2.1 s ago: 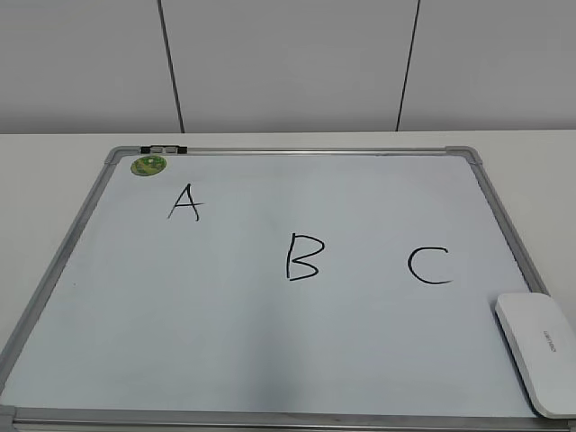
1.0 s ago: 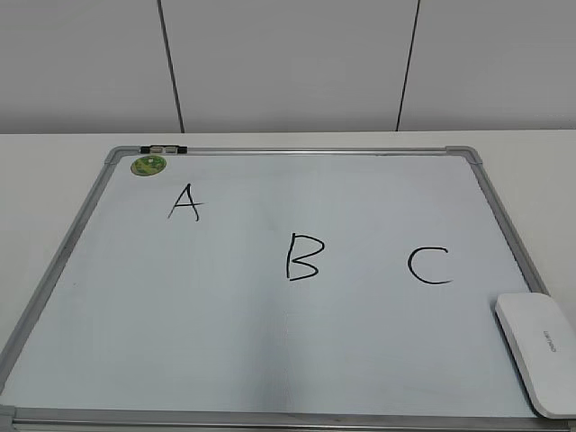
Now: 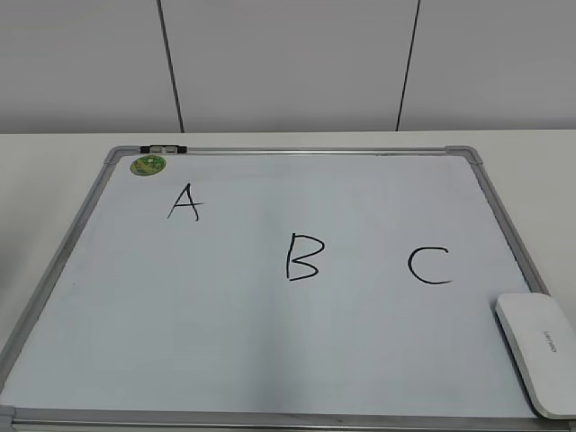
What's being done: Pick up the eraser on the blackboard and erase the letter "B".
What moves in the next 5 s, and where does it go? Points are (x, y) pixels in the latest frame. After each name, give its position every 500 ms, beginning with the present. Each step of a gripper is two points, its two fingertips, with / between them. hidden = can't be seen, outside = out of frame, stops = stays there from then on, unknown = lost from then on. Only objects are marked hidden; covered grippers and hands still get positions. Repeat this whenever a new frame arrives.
left gripper: outside outside (39, 252)/(0, 256) (50, 247)/(6, 250) (58, 245)/(21, 248) (62, 249)/(32, 251) (61, 252)/(36, 254) (63, 255)/(42, 258) (64, 259)/(52, 262) stops

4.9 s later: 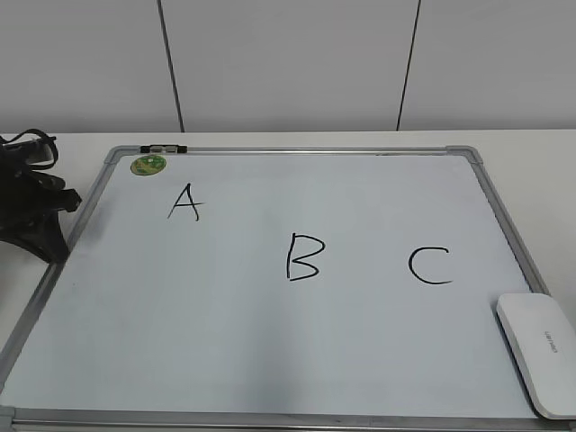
white rectangular eraser: (547, 352) (547, 352) (547, 352) (547, 352) (547, 352) (547, 352) (549, 341) (533, 298) (477, 235) (398, 219) (352, 236)
right gripper: outside outside (572, 338)/(574, 335) (548, 342)/(574, 337) (521, 349)/(574, 343) (514, 357)/(574, 348) (516, 352)/(574, 341) (497, 305)/(559, 293) (439, 238)/(511, 219) (365, 226)/(428, 202) (326, 244)/(379, 219)

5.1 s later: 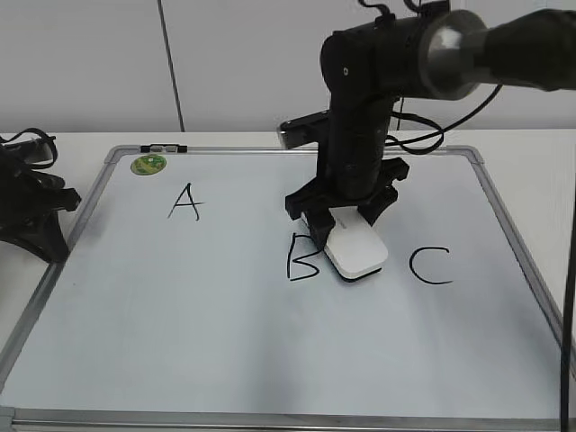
white rectangular eraser: (345, 241) (334, 248) (306, 264) (281, 277) (303, 261) (325, 245) (304, 247) (277, 211) (350, 116) (512, 144) (554, 195)
right gripper: (320, 249)/(371, 225) (311, 256)/(360, 232) (281, 275)/(329, 244) (255, 291)/(301, 254) (278, 275)/(323, 239) (300, 258)/(346, 225) (279, 259)/(324, 224) (248, 223)/(295, 186) (317, 125)/(376, 93) (476, 151)/(545, 128) (521, 200)/(574, 190)

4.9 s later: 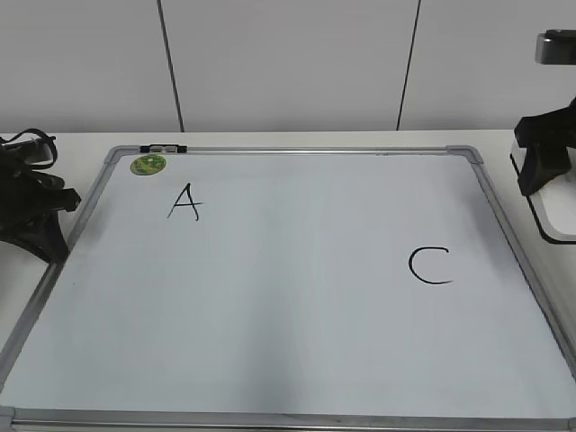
white rectangular eraser: (559, 188) (529, 229) (510, 234) (503, 240) stops
left gripper: (64, 260)/(54, 263) (64, 260)/(54, 263) (64, 260)/(54, 263) (64, 260)/(54, 263) (64, 260)/(54, 263) (68, 232)/(50, 235) (72, 201)/(45, 206) (56, 135)/(24, 140) (28, 71)/(0, 77) outside outside
right gripper: (526, 194)/(574, 184) (497, 230)/(563, 224) (480, 235)/(542, 230) (475, 243)/(534, 238) (474, 243)/(532, 239) (486, 196)/(545, 192) (499, 144)/(560, 141) (527, 77)/(574, 75) (564, 21)/(574, 18) outside outside

